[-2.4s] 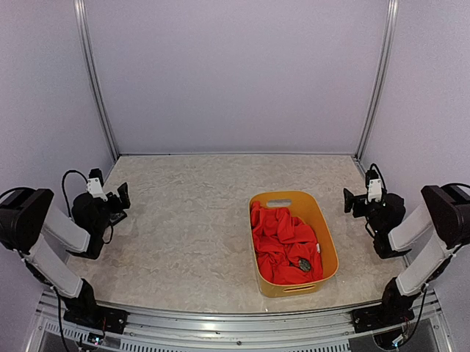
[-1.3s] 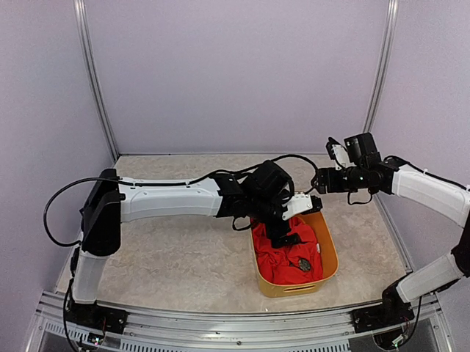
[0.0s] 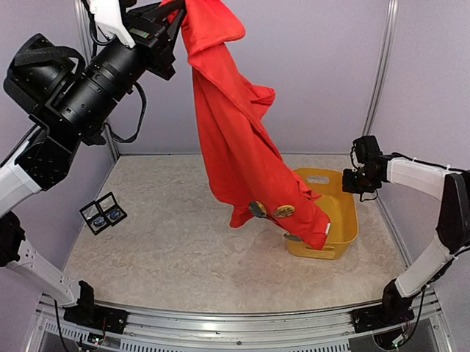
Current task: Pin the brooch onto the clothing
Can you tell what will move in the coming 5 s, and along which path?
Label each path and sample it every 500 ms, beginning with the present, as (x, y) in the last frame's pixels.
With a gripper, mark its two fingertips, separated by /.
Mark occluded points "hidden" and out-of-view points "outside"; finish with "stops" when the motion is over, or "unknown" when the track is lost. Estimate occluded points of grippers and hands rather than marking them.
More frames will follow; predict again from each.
red T-shirt: (245, 138) (180, 157) (175, 175) (219, 190) (227, 195) (227, 186) (227, 172) (232, 172) (260, 196) (245, 239) (245, 232)
yellow plastic basket: (322, 213) (333, 188) (337, 177) stops
robot's left gripper: (188, 0)/(189, 1) (167, 11)/(167, 11) (189, 52)/(190, 52) (215, 96)/(215, 97) (215, 107)/(216, 107) (213, 106)/(214, 106) (178, 97)/(179, 97) (125, 88)/(125, 89) (141, 116)/(141, 116) (177, 186)/(177, 186) (164, 172)/(189, 170)
robot's right gripper: (349, 186)/(349, 187) (364, 157)/(364, 157) (355, 143)/(370, 145) (274, 195)/(289, 182) (273, 213)/(284, 206) (272, 221)/(273, 221) (279, 151)/(279, 151) (334, 68)/(334, 68) (316, 56)/(316, 56) (276, 161)/(276, 161) (266, 140)/(281, 138)

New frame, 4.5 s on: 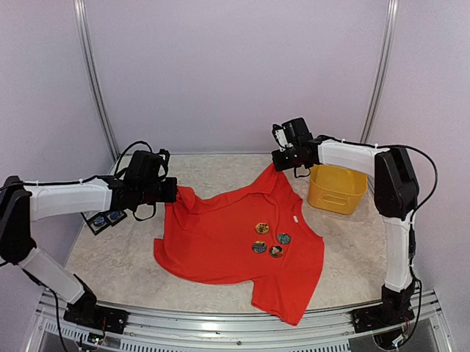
red T-shirt: (245, 239) (245, 233) (245, 232) (245, 232) (245, 231) (239, 226) (230, 182) (221, 106) (224, 171) (223, 204) (222, 207)
robot's left gripper: (174, 188)/(175, 188) (166, 172)/(190, 171) (145, 200)/(163, 196) (149, 227)/(166, 224) (169, 224)/(170, 224) (158, 225)/(158, 225) (133, 170)/(134, 169) (136, 59)/(137, 59) (147, 165)/(148, 165) (145, 229)/(150, 227) (128, 224)/(144, 219)
robot's right gripper: (277, 161)/(277, 161) (266, 141)/(281, 139) (270, 188)/(287, 182) (284, 284)/(308, 273) (295, 290)/(299, 289) (304, 253)/(304, 253) (299, 160)/(299, 160) (298, 40)/(298, 40) (286, 160)/(286, 160) (288, 230)/(288, 230) (299, 221)/(299, 221)

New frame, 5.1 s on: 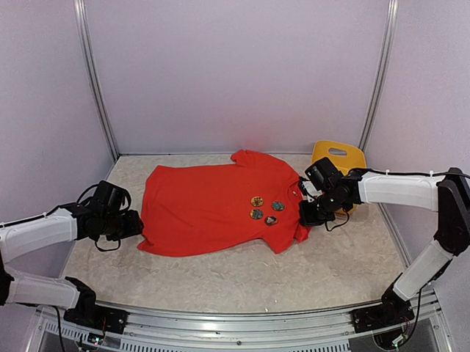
red T-shirt: (222, 207) (224, 207) (224, 207) (224, 207) (223, 210) (222, 217) (222, 229) stops
robot's left gripper: (129, 229)/(143, 225) (133, 249)/(145, 243) (139, 245)/(150, 240) (150, 242)/(151, 242) (142, 252)/(142, 252) (136, 261)/(136, 261) (131, 257)/(131, 257) (113, 247)/(122, 240) (218, 235)/(224, 241) (285, 278)/(286, 282) (293, 285)/(294, 293)
robot's right gripper: (301, 222)/(301, 222) (308, 222)/(320, 219) (265, 251)/(275, 244) (271, 258)/(277, 253) (273, 253)/(276, 251) (273, 257)/(275, 255) (241, 283)/(243, 280) (263, 234)/(272, 229) (302, 236)/(303, 236) (297, 225)/(297, 225) (299, 206)/(301, 205)

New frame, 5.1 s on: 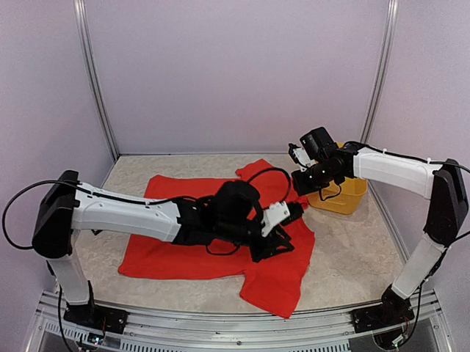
red T-shirt: (222, 232) (222, 232) (224, 230) (226, 227) (227, 229) (231, 235) stops
robot's left gripper: (289, 240)/(292, 248) (175, 189)/(181, 189) (157, 201)/(162, 200) (155, 191)/(161, 190) (157, 226)/(165, 224) (150, 250)/(158, 248) (122, 210)/(142, 200) (109, 209)/(129, 202) (111, 213)/(129, 206) (116, 214)/(127, 210) (119, 214)/(127, 211)
robot's right gripper: (295, 189)/(297, 188) (280, 193)/(281, 192) (280, 190)/(280, 190) (277, 185)/(278, 184) (246, 244)/(246, 244) (265, 282)/(265, 282) (234, 258)/(245, 244) (240, 256)/(252, 240) (240, 255)/(252, 239) (246, 254)/(257, 237) (249, 253)/(260, 236)

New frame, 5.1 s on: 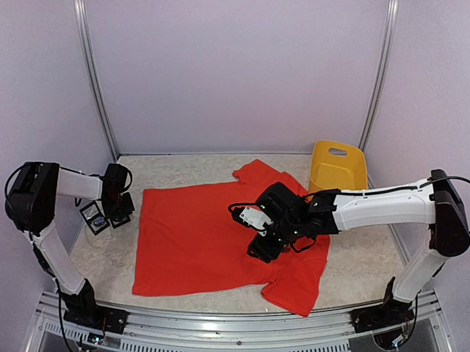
round brooch with white back: hidden (117, 216) hidden hidden (115, 218) (113, 217) (140, 192) (208, 139) (222, 142) (229, 151) (231, 143)
robot's left gripper: (119, 213)/(127, 210) (118, 211)/(128, 208) (118, 218)/(130, 214) (121, 214)/(127, 212) (120, 212)/(123, 211) (117, 210)/(118, 210) (137, 175)/(137, 175) (206, 129)/(206, 129) (222, 134)/(222, 135) (226, 141)/(226, 142) (219, 151)/(225, 166)
robot's right gripper: (249, 253)/(260, 235) (249, 252)/(260, 235) (250, 252)/(261, 234) (250, 251)/(261, 234) (251, 252)/(262, 234) (250, 250)/(261, 232) (244, 233)/(256, 216) (247, 159)/(247, 141) (232, 158)/(228, 148) (229, 159)/(229, 159) (232, 144)/(232, 144)

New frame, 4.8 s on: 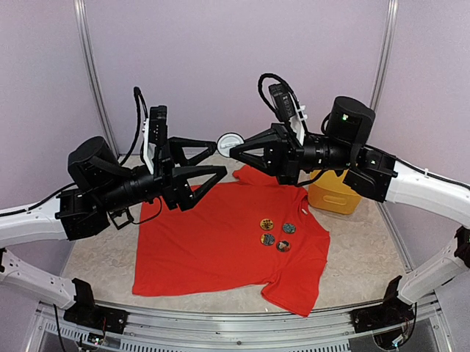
round brooch with white back: (231, 145) (231, 139) (232, 133) (233, 133) (234, 133) (226, 150) (232, 191) (234, 204) (235, 204) (234, 171) (234, 164)
robot's left gripper: (216, 145)/(225, 169) (224, 147)/(228, 157) (228, 142)/(229, 144) (229, 141)/(229, 143) (229, 141)/(229, 142) (223, 153)/(223, 153) (224, 197)/(225, 198) (227, 208)/(227, 208) (225, 201)/(228, 207) (208, 168)/(217, 187) (233, 166)/(233, 167)
robot's right gripper: (230, 152)/(230, 152) (231, 144)/(231, 144) (231, 141)/(231, 141) (232, 140)/(232, 140) (233, 141)/(233, 140) (247, 172)/(250, 147) (256, 185)/(256, 169) (242, 202)/(240, 191) (238, 199)/(238, 199) (242, 168)/(242, 168) (243, 163)/(243, 163)

